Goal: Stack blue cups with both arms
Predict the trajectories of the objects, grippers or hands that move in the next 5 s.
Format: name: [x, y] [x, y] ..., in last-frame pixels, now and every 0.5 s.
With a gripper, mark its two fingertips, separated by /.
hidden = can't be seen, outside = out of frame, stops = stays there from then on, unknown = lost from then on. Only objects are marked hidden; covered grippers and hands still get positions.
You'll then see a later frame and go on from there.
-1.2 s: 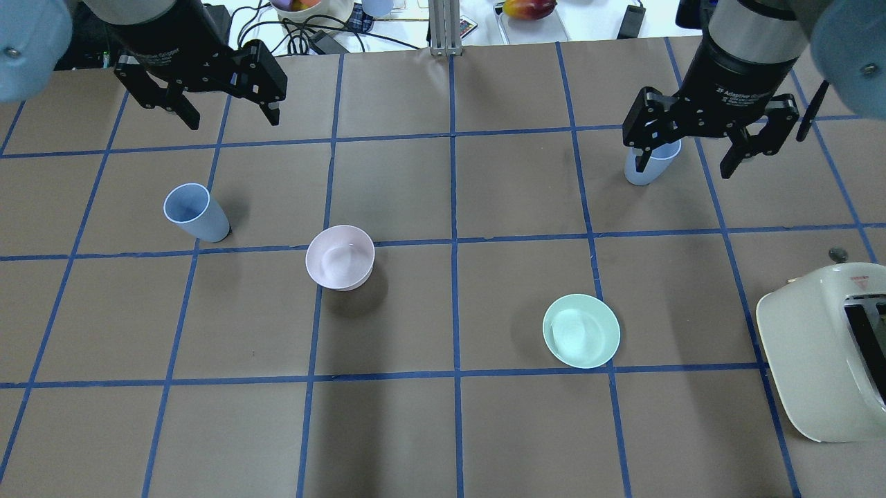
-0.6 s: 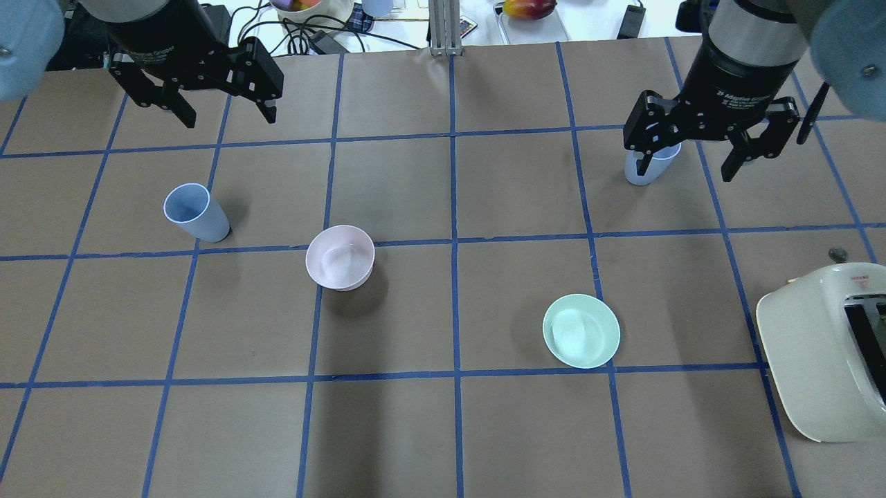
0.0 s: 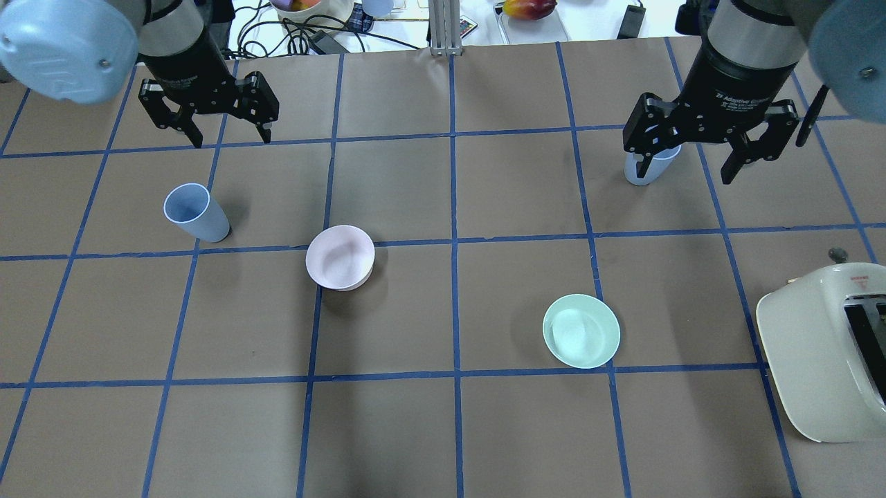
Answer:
blue cup: [197, 213] [197, 213] [197, 212] [211, 195] [330, 192] [430, 219] [449, 276] stops
blue cup: [652, 154] [652, 154] [652, 154] [652, 154] [652, 154] [652, 154] [653, 155] [658, 155] [640, 138] [564, 142] [465, 212]
robot's left gripper: [203, 143]/[265, 138] [194, 181]/[249, 180] [191, 210]/[222, 211] [229, 191]/[231, 191] [338, 137]/[341, 136] [459, 212]/[462, 211] [474, 273]/[476, 272] [443, 243]/[479, 232] [293, 159]/[362, 142] [218, 102]/[286, 92] [200, 122]/[273, 115]
robot's right gripper: [642, 172]/[719, 178] [643, 171]/[720, 177] [673, 144]/[747, 151] [685, 126]/[749, 127] [671, 132]/[726, 134] [661, 149]/[713, 152] [656, 159]/[705, 162] [674, 161]/[685, 162] [681, 136]/[684, 136] [587, 143]/[590, 144] [480, 216]/[484, 217]

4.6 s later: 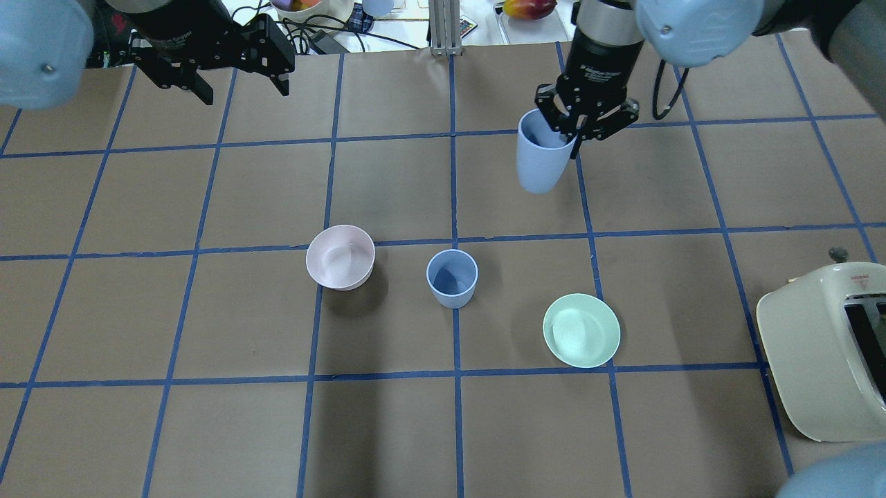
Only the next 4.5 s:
blue cup: [544, 151] [449, 224] [434, 244] [432, 248] [435, 246] [443, 256] [449, 267] stops
robot's left gripper: [215, 99]/[283, 90] [199, 128]/[272, 122] [201, 137]/[274, 130] stops
robot's right gripper: [567, 154]/[570, 155] [470, 228]/[474, 229] [458, 260]/[461, 260] [457, 248]/[460, 249] [461, 250]/[464, 251] [471, 262]/[474, 263] [466, 250]/[481, 254] [453, 200]/[506, 215] [526, 131]/[589, 142] [623, 115]/[695, 118]

